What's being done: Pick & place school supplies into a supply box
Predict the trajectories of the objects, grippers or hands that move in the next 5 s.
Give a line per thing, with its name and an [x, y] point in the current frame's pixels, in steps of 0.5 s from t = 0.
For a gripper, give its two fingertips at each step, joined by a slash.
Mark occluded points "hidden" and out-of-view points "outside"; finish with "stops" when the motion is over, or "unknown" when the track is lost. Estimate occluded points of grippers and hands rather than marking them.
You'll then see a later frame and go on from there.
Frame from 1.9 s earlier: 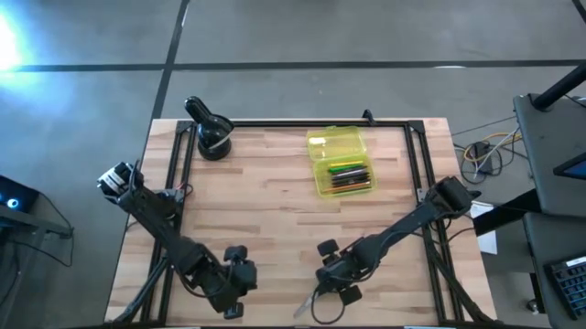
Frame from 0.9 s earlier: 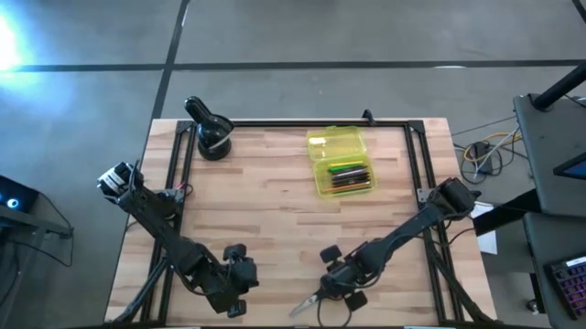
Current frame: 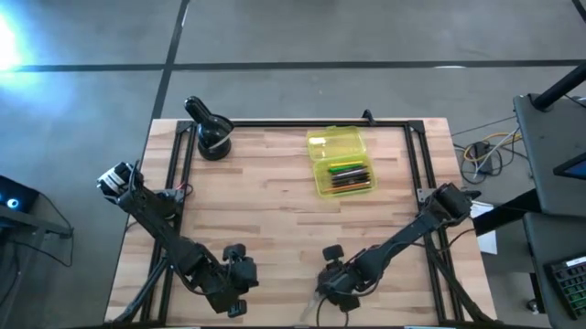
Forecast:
red-handled scissors: [317, 296] [317, 294] [318, 293] [318, 293] [318, 293] [317, 292] [315, 290] [322, 276] [334, 255] [346, 234] [349, 205]
robot's left gripper: [258, 285]/[258, 285] [258, 285]/[258, 285] [258, 285]/[258, 285] [258, 284]/[258, 285] [258, 284]/[258, 284] [258, 283]/[258, 283] [259, 283]/[259, 283] [259, 283]/[259, 283] [258, 283]/[258, 283] [258, 282]/[258, 282] [263, 262]/[263, 262]
robot's right gripper: [330, 284]/[328, 277] [327, 279]/[323, 271] [331, 278]/[326, 271] [333, 279]/[328, 271] [334, 279]/[328, 271] [335, 278]/[331, 272] [333, 276]/[332, 273] [336, 274]/[335, 271] [344, 266]/[343, 264] [358, 239]/[358, 236] [371, 196]/[371, 193]

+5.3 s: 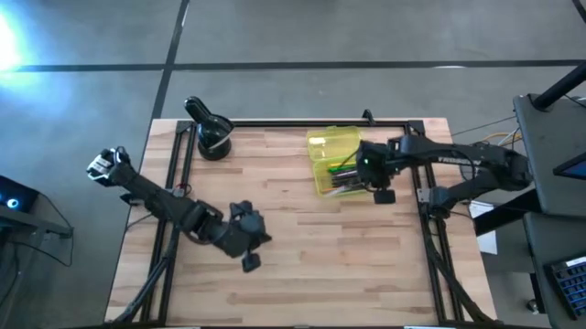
robot's left gripper: [271, 240]/[271, 240] [277, 215]/[277, 215] [279, 201]/[279, 201] [279, 199]/[279, 199] [279, 200]/[279, 200] [285, 193]/[285, 193] [297, 167]/[297, 167] [304, 156]/[304, 156] [311, 152]/[311, 152] [281, 129]/[281, 129] [255, 133]/[255, 133]
robot's right gripper: [370, 184]/[370, 181] [367, 172]/[366, 170] [359, 172]/[359, 170] [360, 178]/[359, 173] [360, 173]/[360, 166] [345, 164]/[346, 161] [348, 161]/[349, 160] [335, 150]/[335, 149] [328, 151]/[328, 151] [350, 126]/[350, 126] [373, 128]/[373, 128]

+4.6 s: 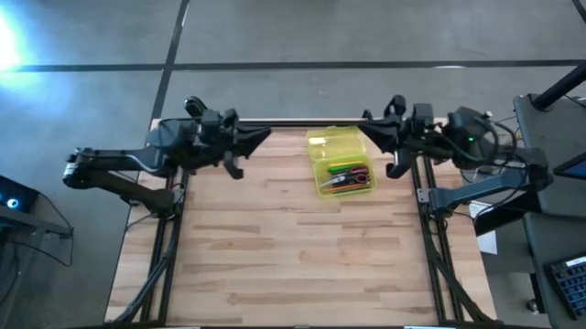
robot's left gripper: [273, 129]/[273, 129] [255, 133]/[255, 133] [239, 123]/[239, 123] [221, 117]/[221, 117] [206, 120]/[206, 120] [193, 133]/[193, 133] [201, 146]/[201, 146] [208, 148]/[208, 148] [212, 151]/[212, 151] [226, 171]/[226, 171] [232, 179]/[232, 179]
robot's right gripper: [357, 124]/[357, 124] [379, 127]/[379, 127] [422, 123]/[422, 123] [465, 121]/[465, 121] [472, 122]/[472, 122] [466, 127]/[466, 127] [468, 127]/[468, 127] [442, 139]/[442, 139] [438, 143]/[438, 143] [428, 146]/[428, 146] [413, 151]/[413, 151]

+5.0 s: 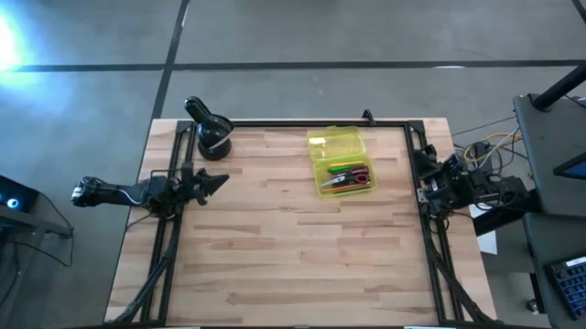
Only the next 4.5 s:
robot's right gripper: [413, 151]/[413, 151] [387, 166]/[387, 166] [374, 178]/[374, 178] [367, 186]/[367, 186] stops

